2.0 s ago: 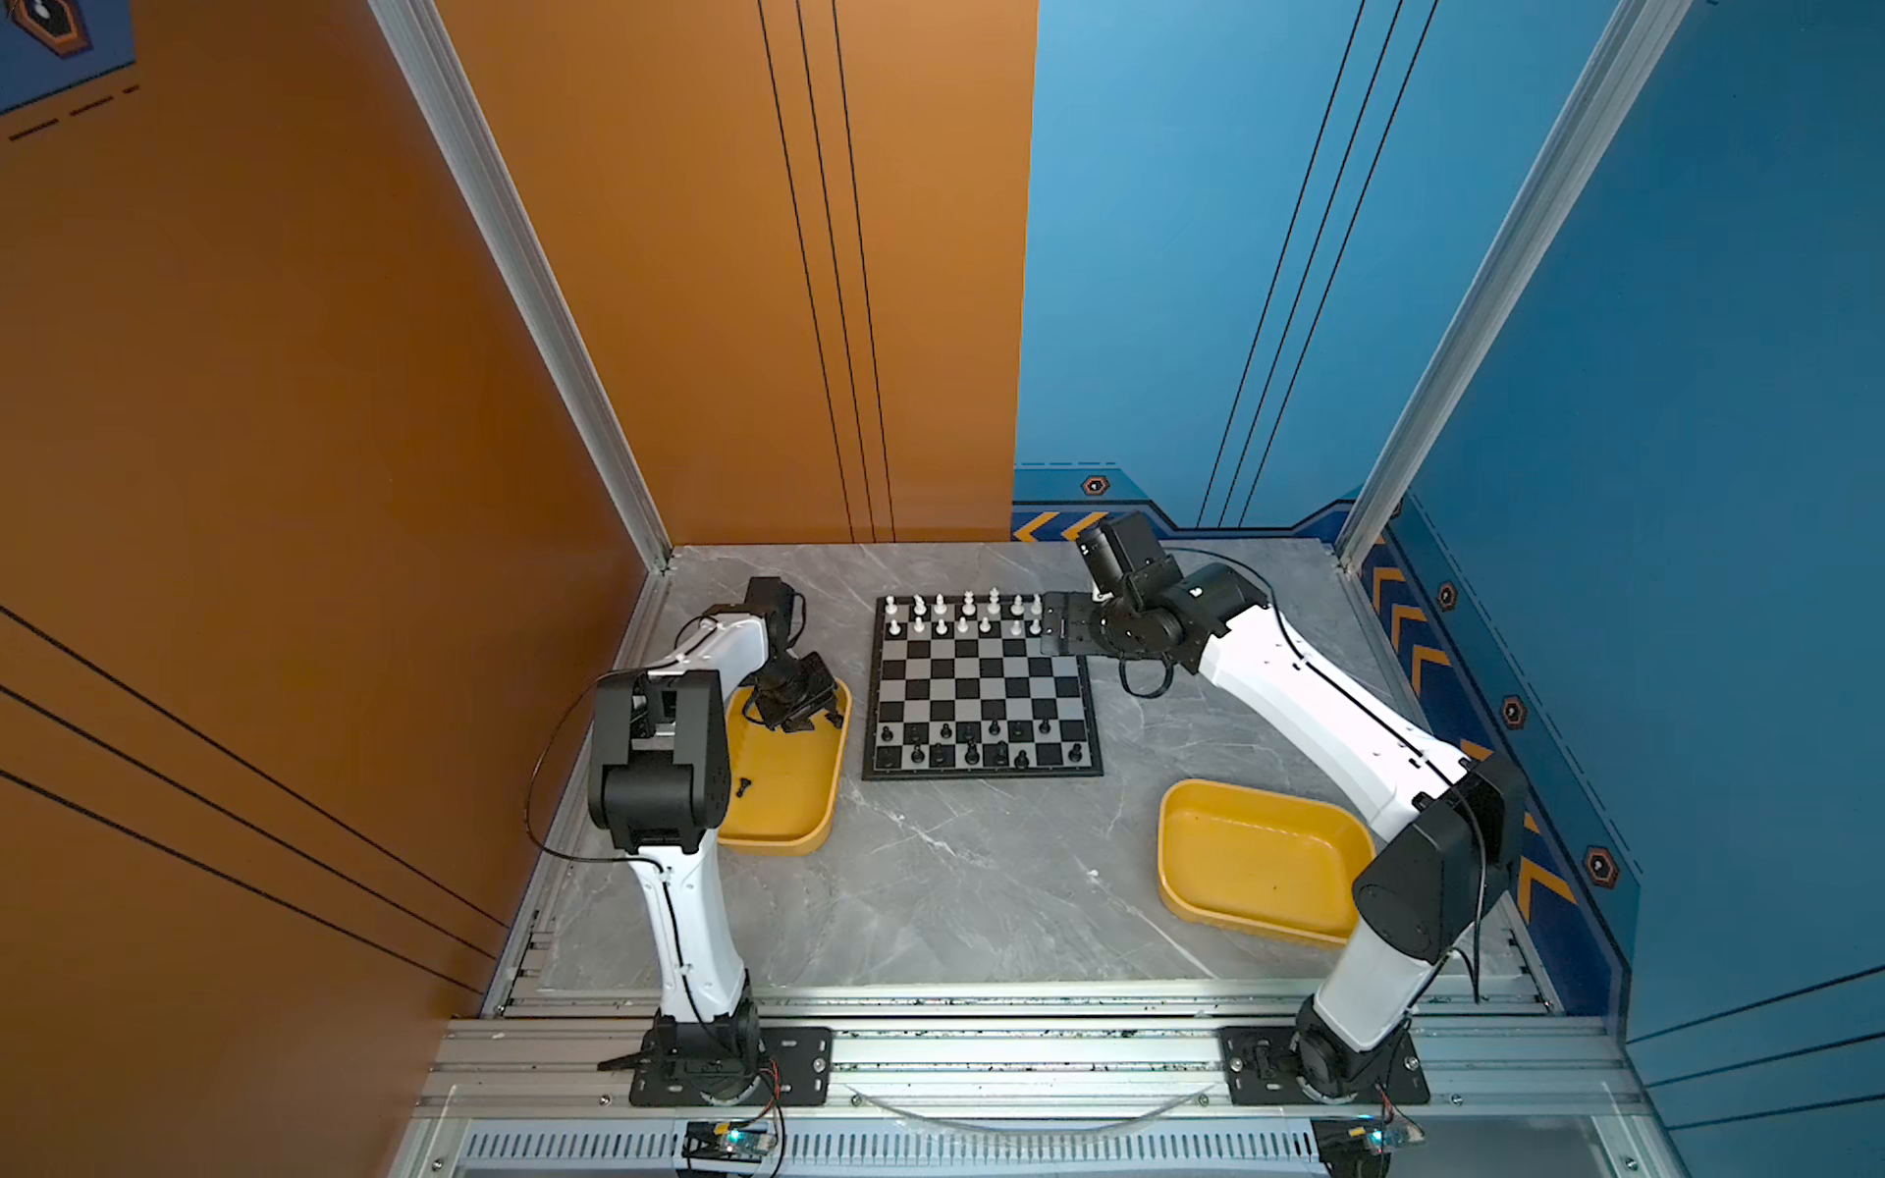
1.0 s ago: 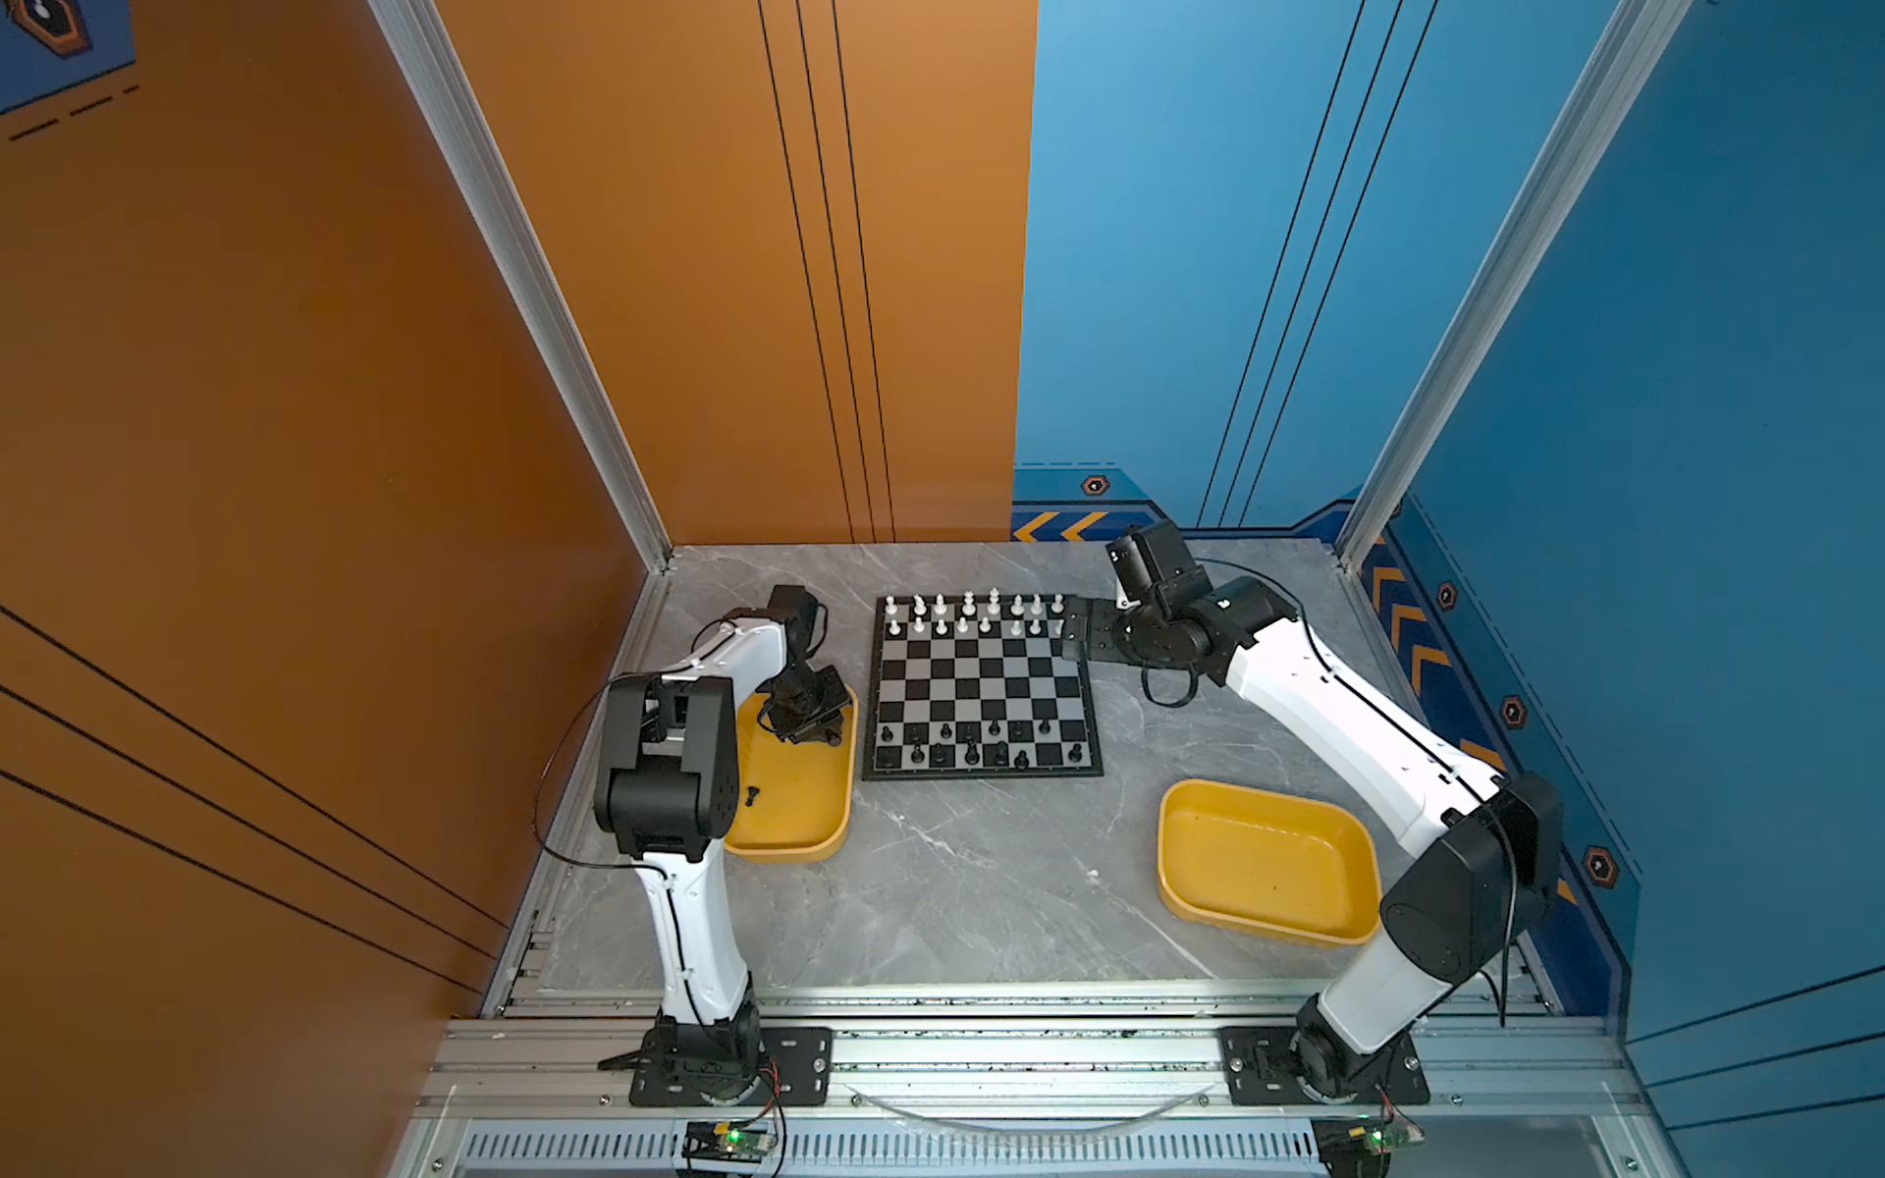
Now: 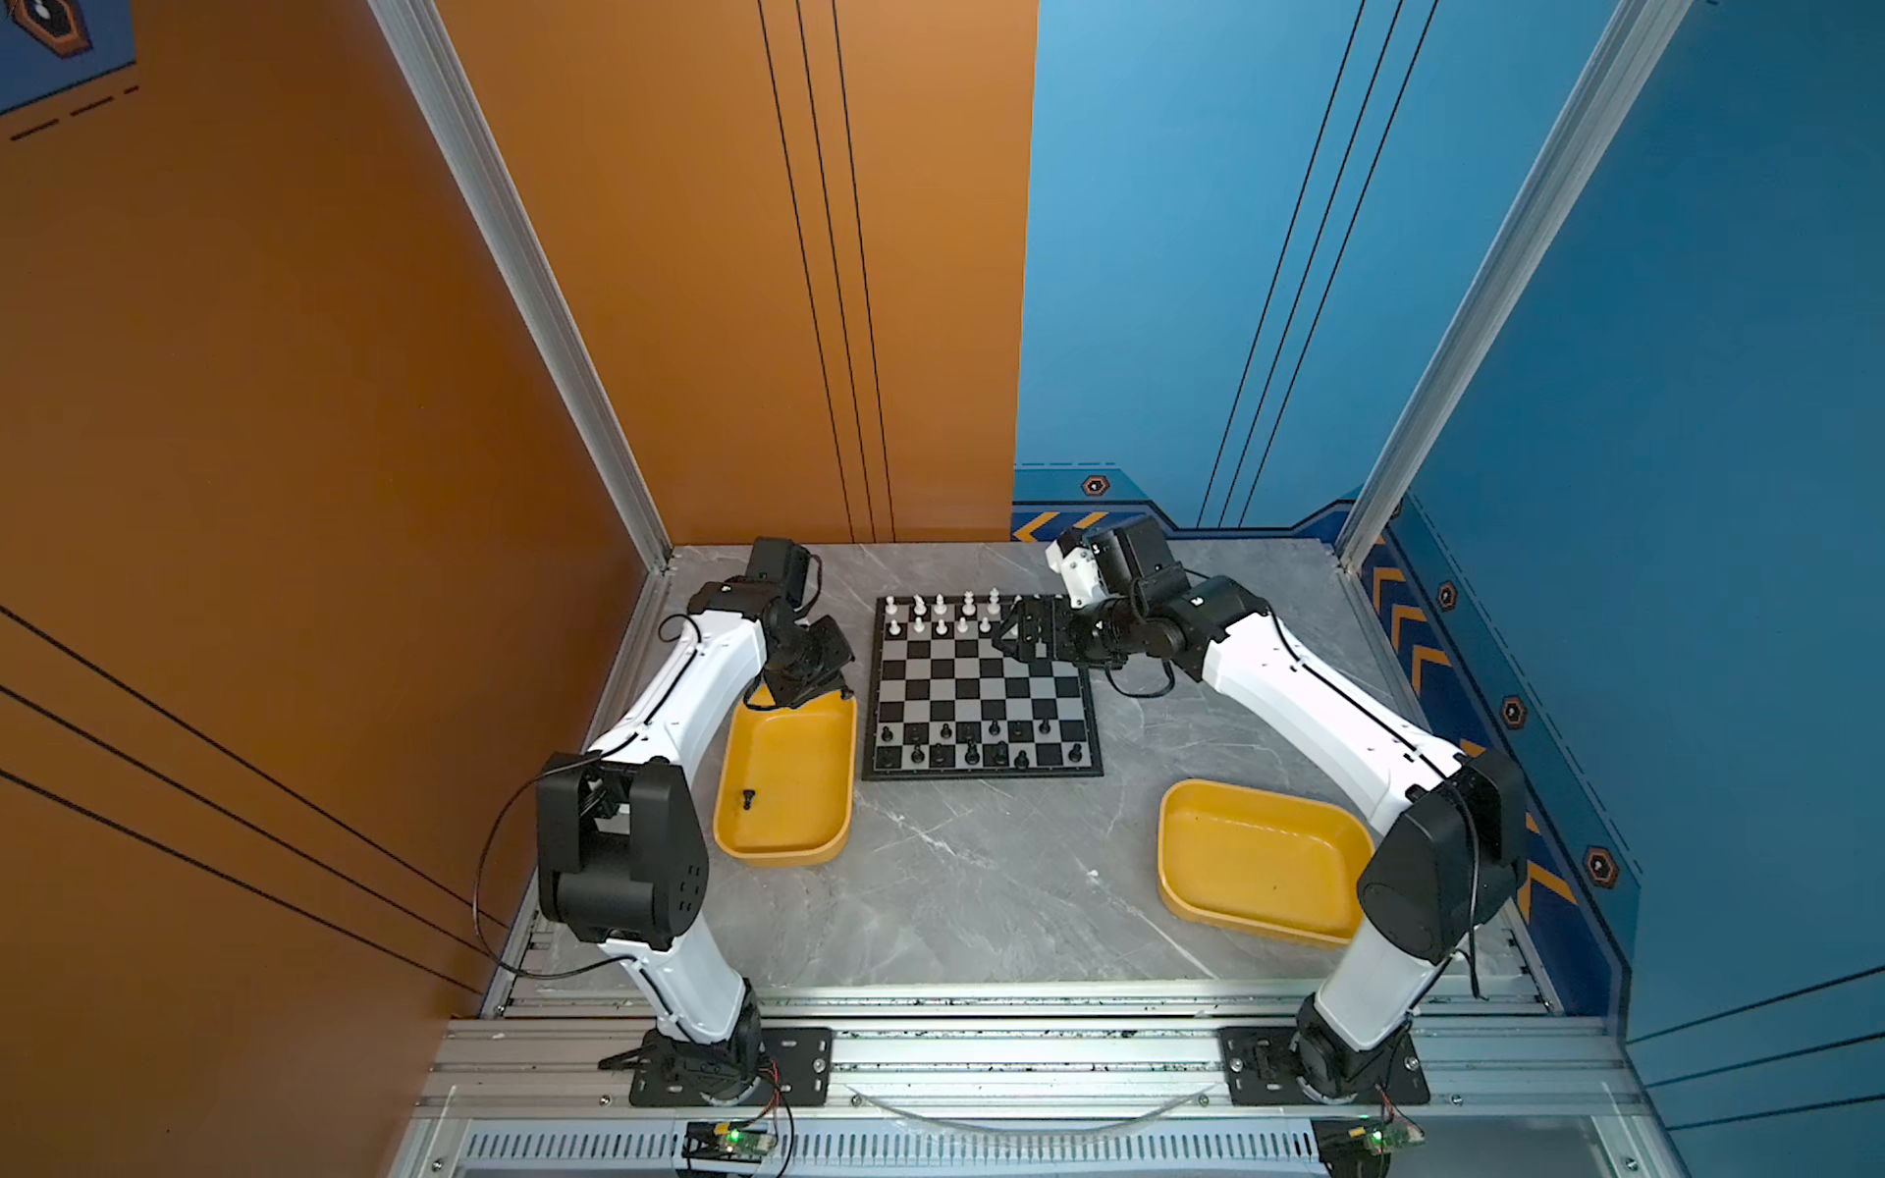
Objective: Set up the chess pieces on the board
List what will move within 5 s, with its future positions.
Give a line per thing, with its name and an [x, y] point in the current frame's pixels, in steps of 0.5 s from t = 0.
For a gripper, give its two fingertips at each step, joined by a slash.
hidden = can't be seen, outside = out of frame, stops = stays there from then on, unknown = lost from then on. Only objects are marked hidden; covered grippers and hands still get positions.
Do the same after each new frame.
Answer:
left gripper: [851, 689]/[842, 695] [881, 618]/[874, 626] [915, 594]/[909, 605] [924, 587]/[918, 599] [928, 586]/[922, 598] [931, 586]/[925, 598] [931, 586]/[925, 598] [929, 583]/[922, 597] [925, 574]/[916, 595] [933, 580]/[924, 598] [942, 585]/[933, 601]
right gripper: [995, 610]/[995, 645] [973, 590]/[978, 616] [948, 567]/[954, 595] [940, 565]/[944, 594] [931, 570]/[936, 596] [925, 576]/[930, 597] [925, 579]/[928, 595] [926, 584]/[929, 596] [928, 586]/[931, 598] [937, 590]/[940, 603] [947, 594]/[950, 608]

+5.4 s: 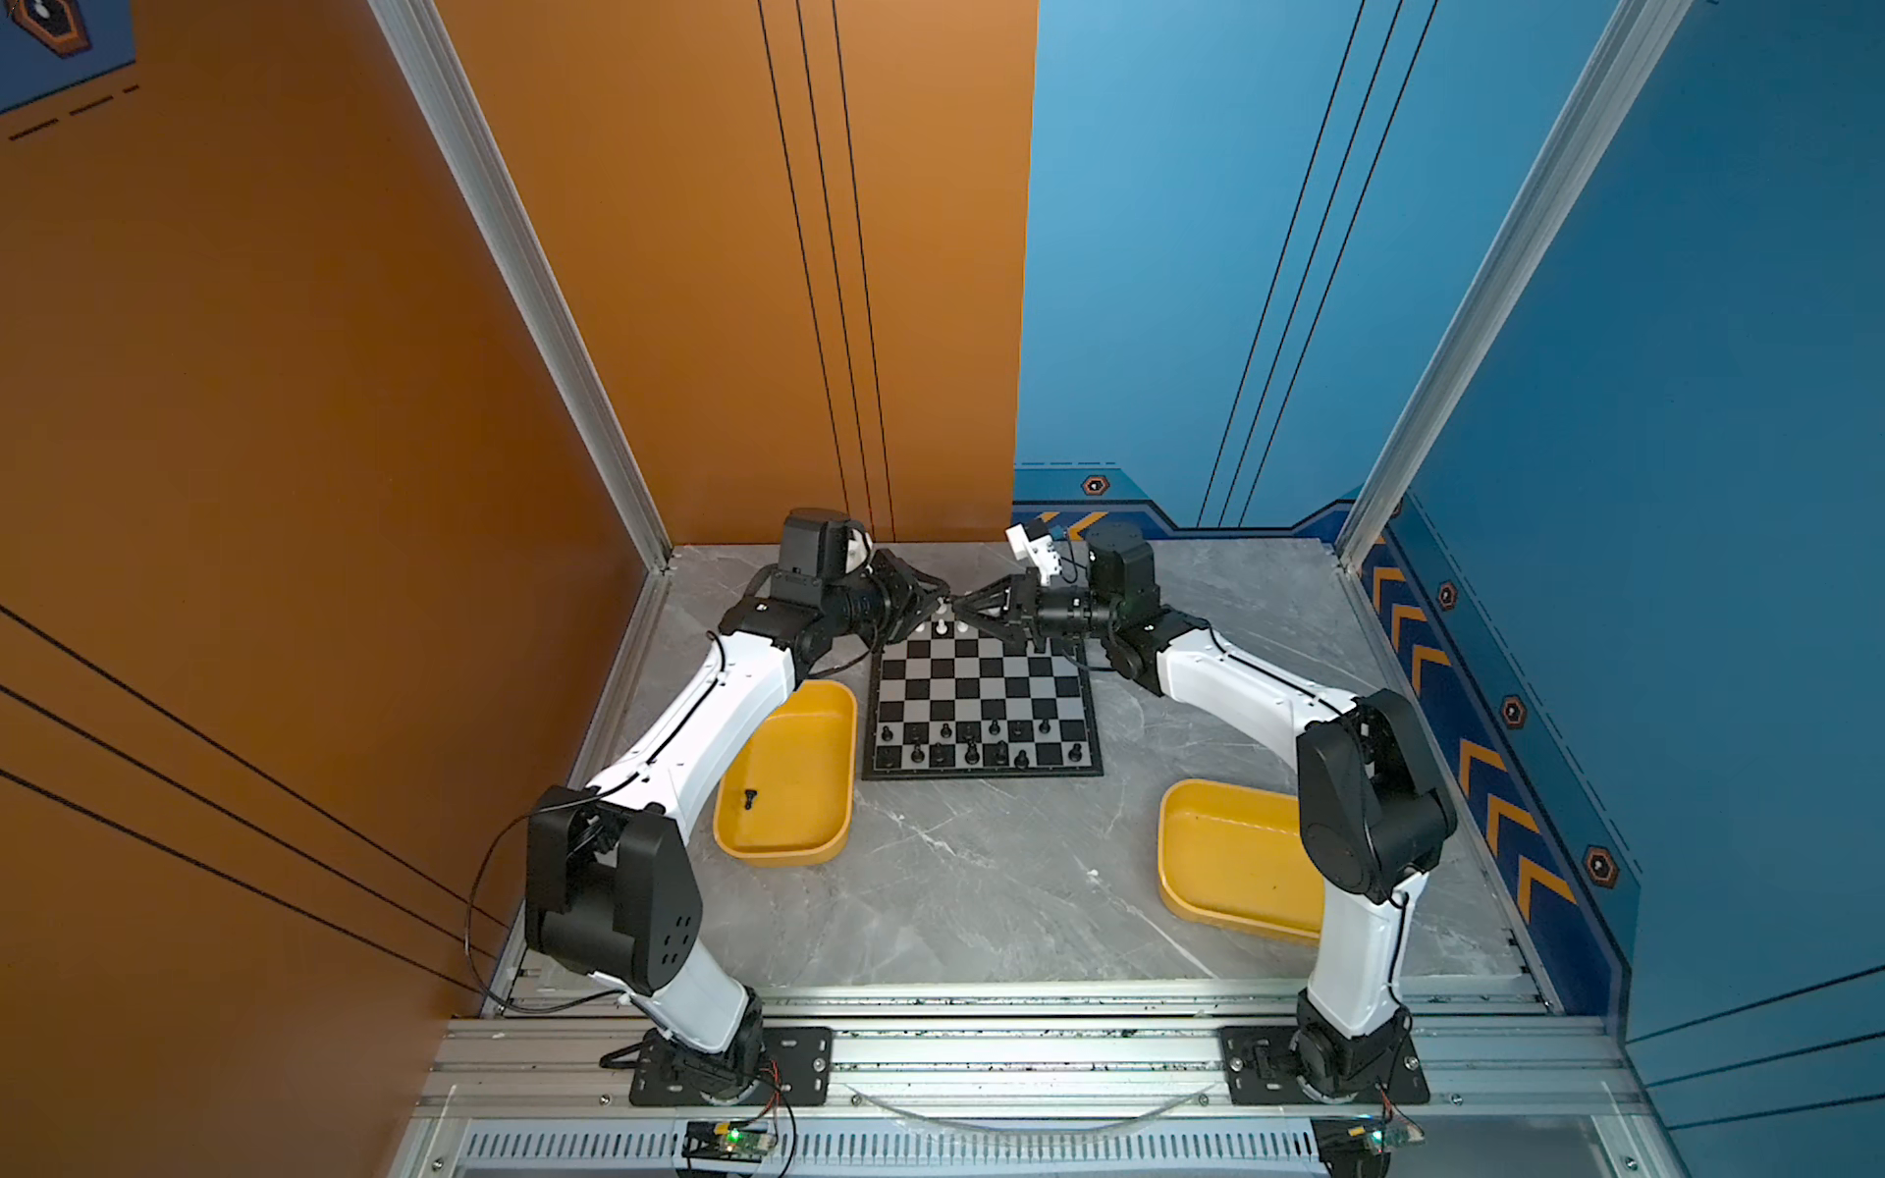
left gripper: [948, 589]/[939, 604] [950, 593]/[942, 604] [951, 595]/[942, 604] [951, 595]/[942, 604] [951, 598]/[942, 607] [898, 613]/[890, 621] [948, 674]/[934, 683] [951, 672]/[934, 681] [960, 674]/[942, 683] stops
right gripper: [954, 598]/[957, 613] [954, 602]/[957, 615] [954, 604]/[957, 616] [949, 606]/[952, 625] [948, 607]/[951, 630] [978, 616]/[981, 633] [1019, 630]/[1025, 651] [1036, 640]/[1042, 658] [1081, 647]/[1084, 665] [1098, 664]/[1101, 679] [1109, 670]/[1114, 682]

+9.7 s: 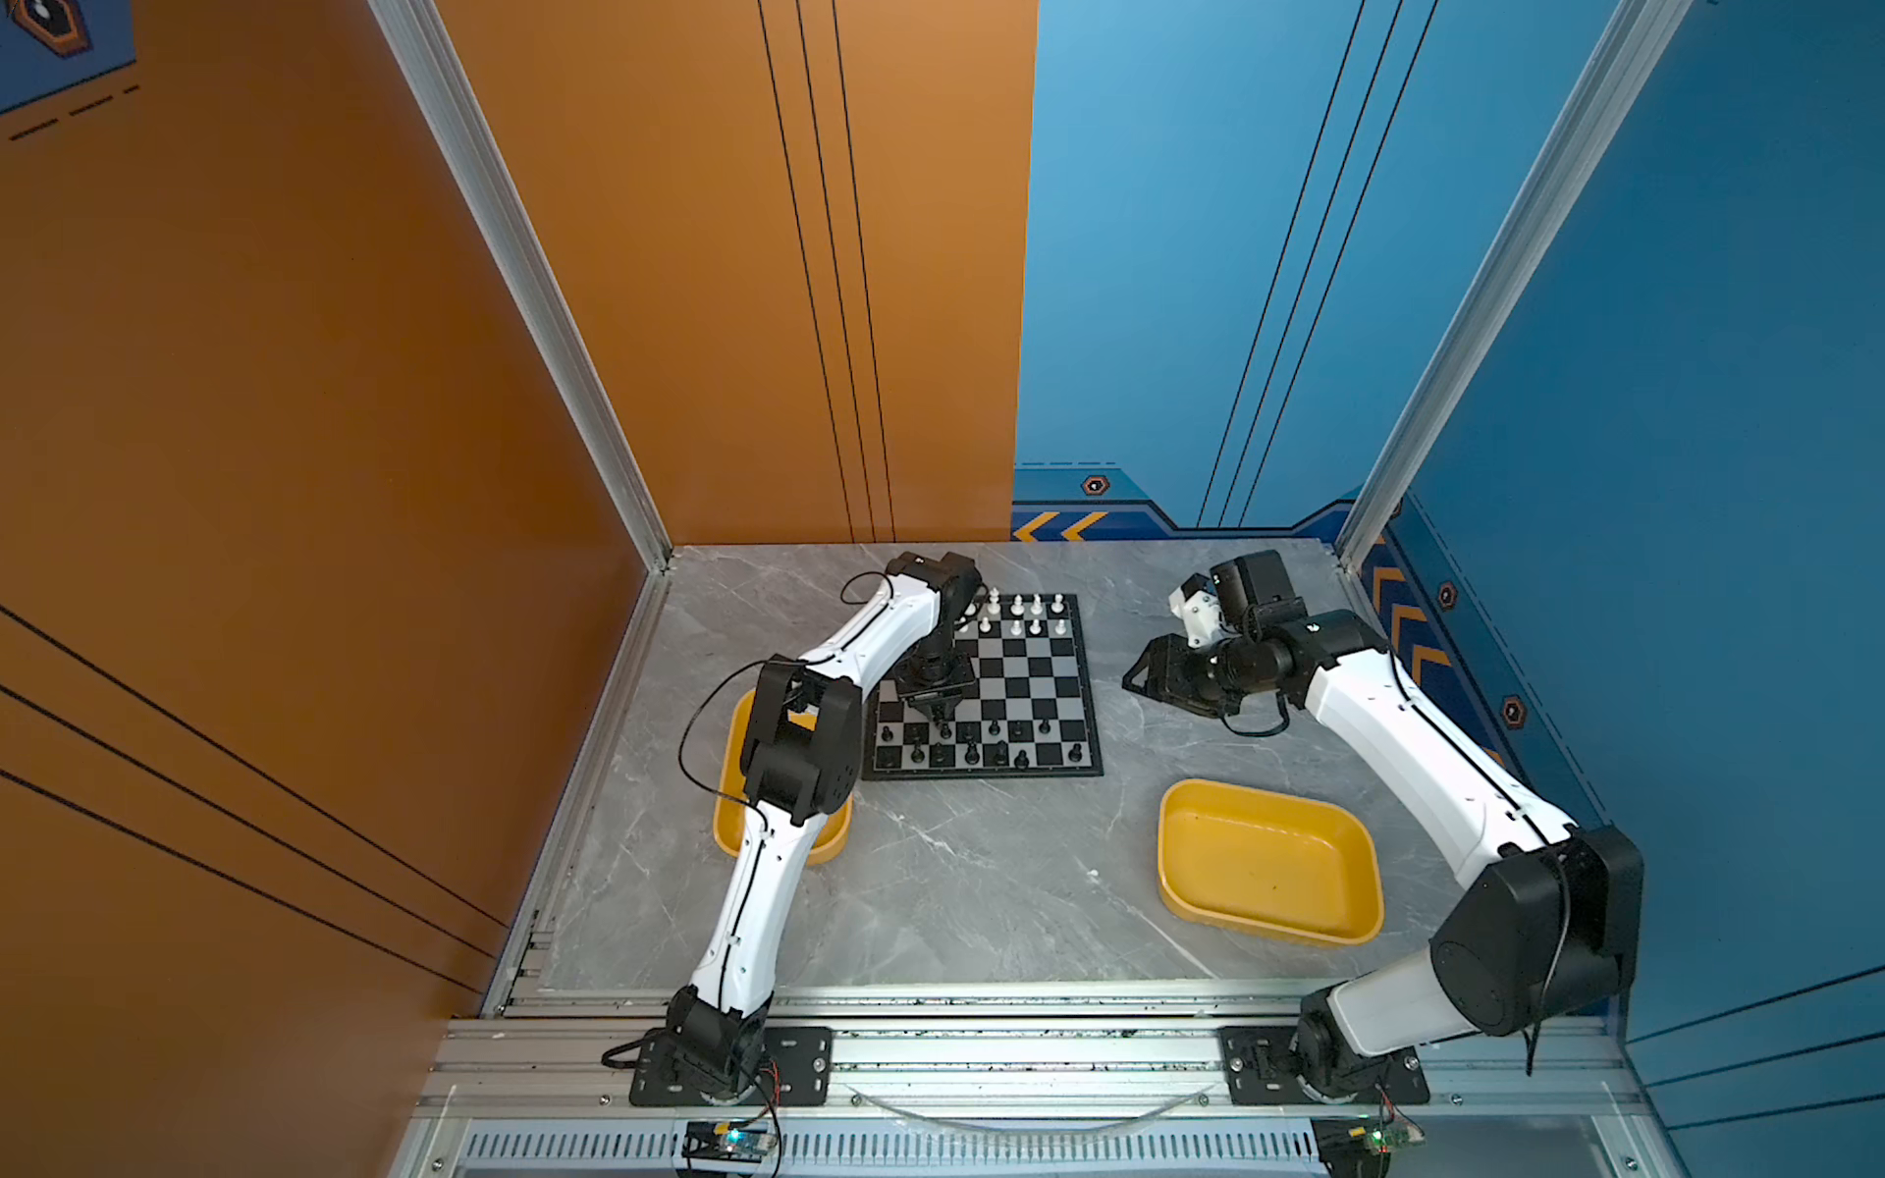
left gripper: [948, 719]/[934, 722] [958, 701]/[942, 704] [968, 684]/[951, 687] [998, 683]/[982, 685] [1043, 691]/[1027, 692] [1066, 705]/[1052, 705] [1076, 721]/[1061, 721] stops
right gripper: [1122, 677]/[1128, 692] [1122, 677]/[1128, 692] [1122, 677]/[1128, 692] [1136, 697]/[1142, 712] [1160, 729]/[1166, 746] [1177, 751]/[1184, 769] [1190, 766]/[1199, 783] stops

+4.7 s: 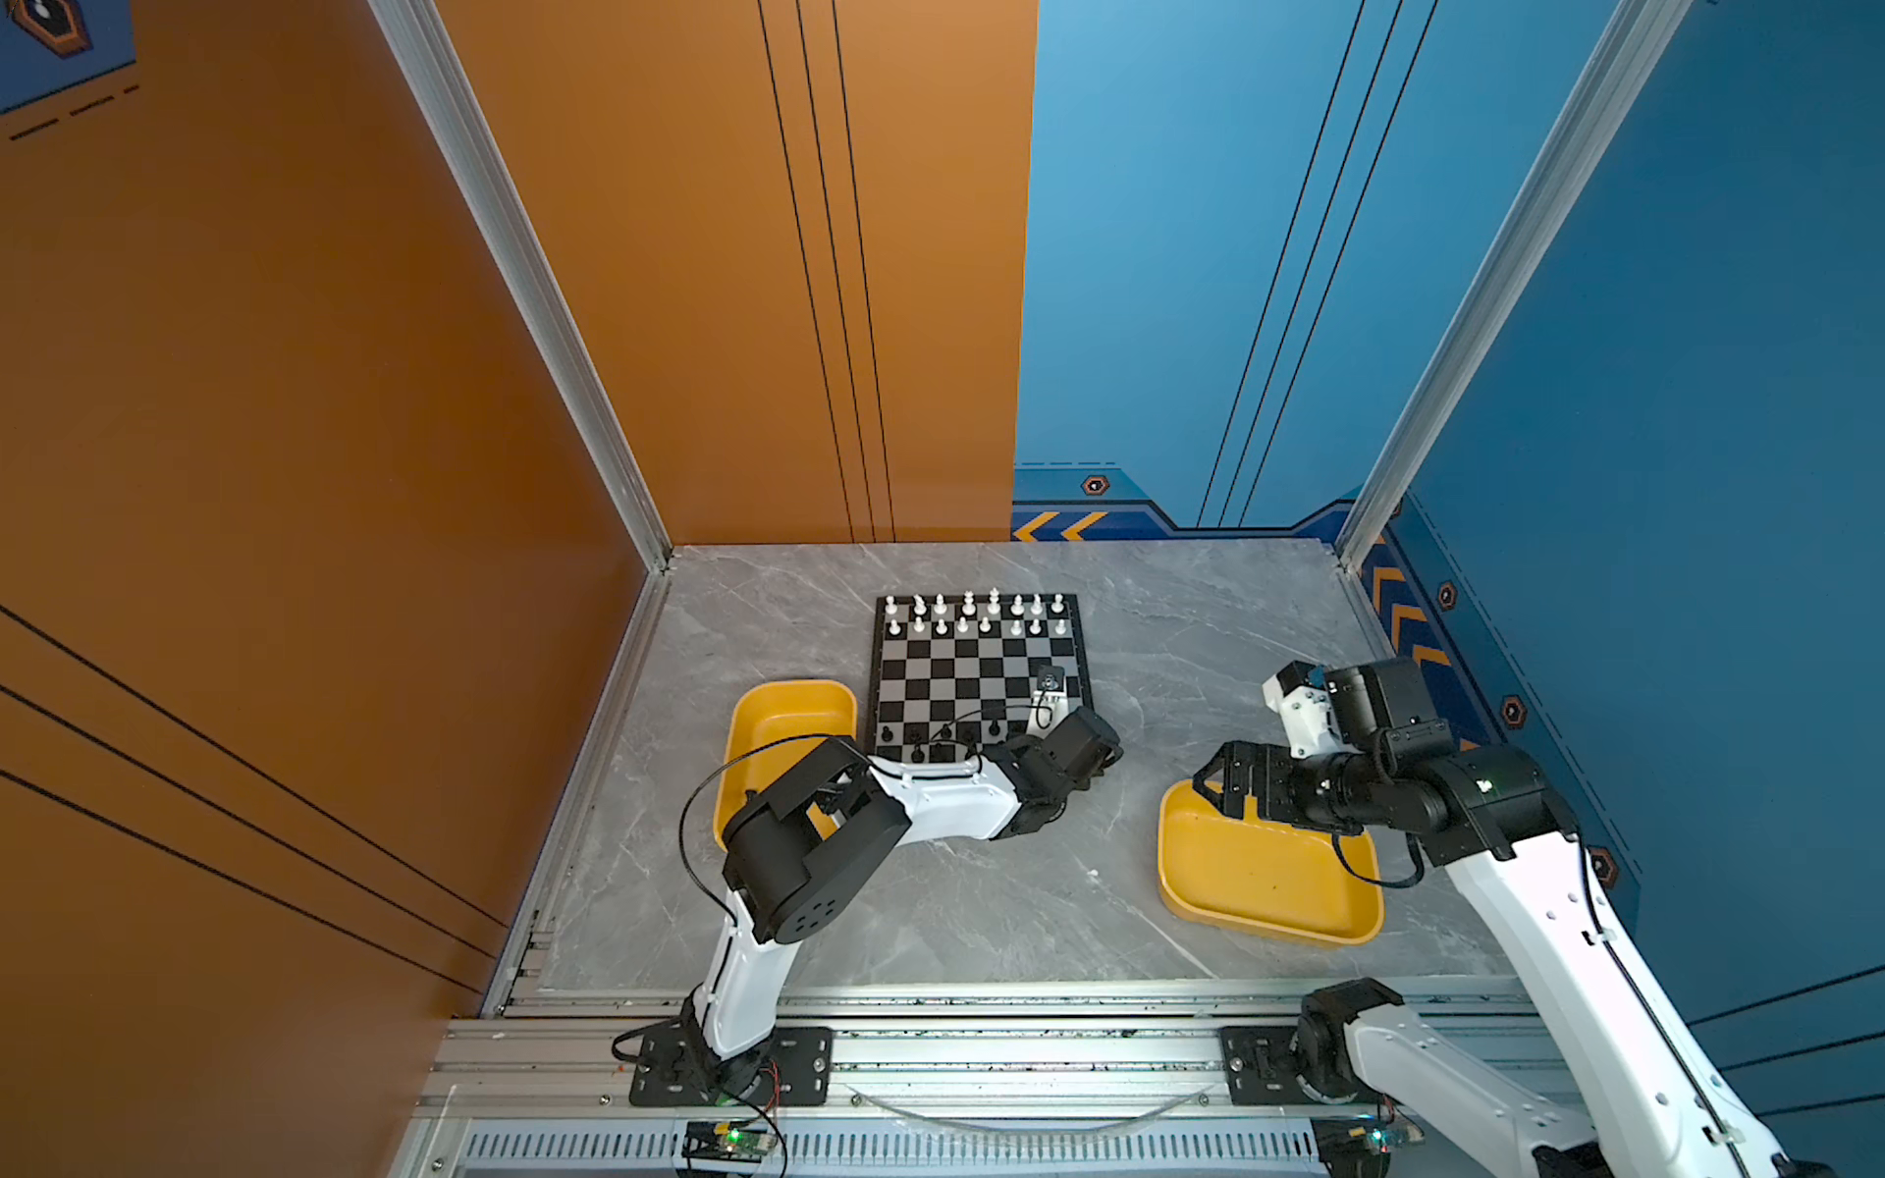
left gripper: [1081, 727]/[1066, 727] [1078, 736]/[1060, 736] [1081, 736]/[1060, 736] [1087, 727]/[1066, 727] [1040, 742]/[1019, 742] [993, 757]/[972, 757] [875, 765]/[853, 767] [777, 772]/[753, 776] [763, 779]/[739, 785] stops
right gripper: [1190, 775]/[1199, 792] [1193, 777]/[1202, 795] [1193, 777]/[1202, 795] [1196, 777]/[1205, 798] [1196, 775]/[1205, 794] [1196, 772]/[1205, 789] [1148, 724]/[1154, 743] [1103, 676]/[1106, 699] [1077, 635]/[1077, 667] stops

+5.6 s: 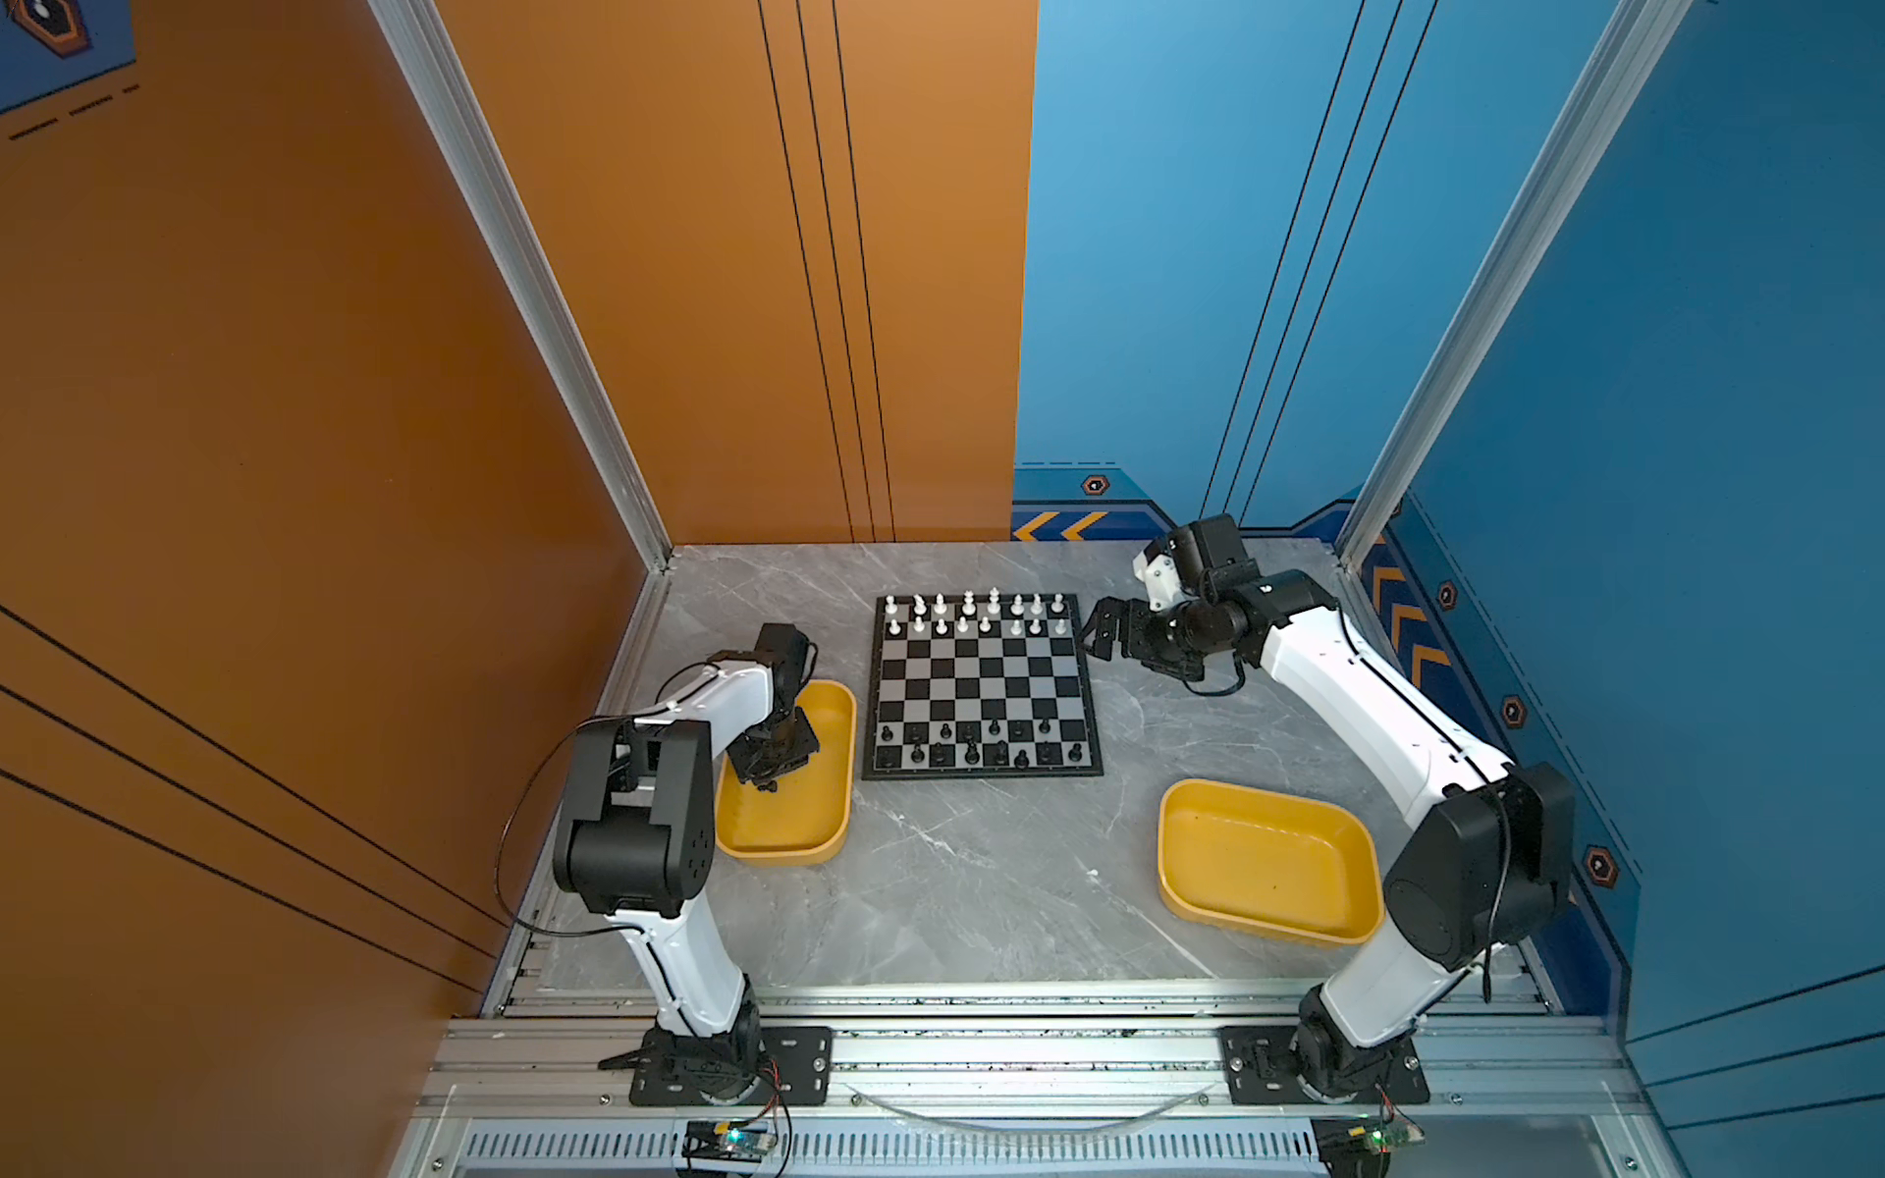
left gripper: [775, 786]/[754, 786] [770, 795]/[754, 799] [771, 793]/[758, 799] [808, 745]/[797, 752] [868, 671]/[858, 679] [928, 598]/[919, 607] [947, 595]/[938, 604] stops
right gripper: [1084, 621]/[1084, 651] [1073, 619]/[1073, 651] [1062, 615]/[1062, 647] [1034, 612]/[1035, 641] [994, 611]/[998, 634] [954, 610]/[960, 627] [954, 604]/[960, 625] [949, 593]/[955, 616] [941, 597]/[947, 617] stops

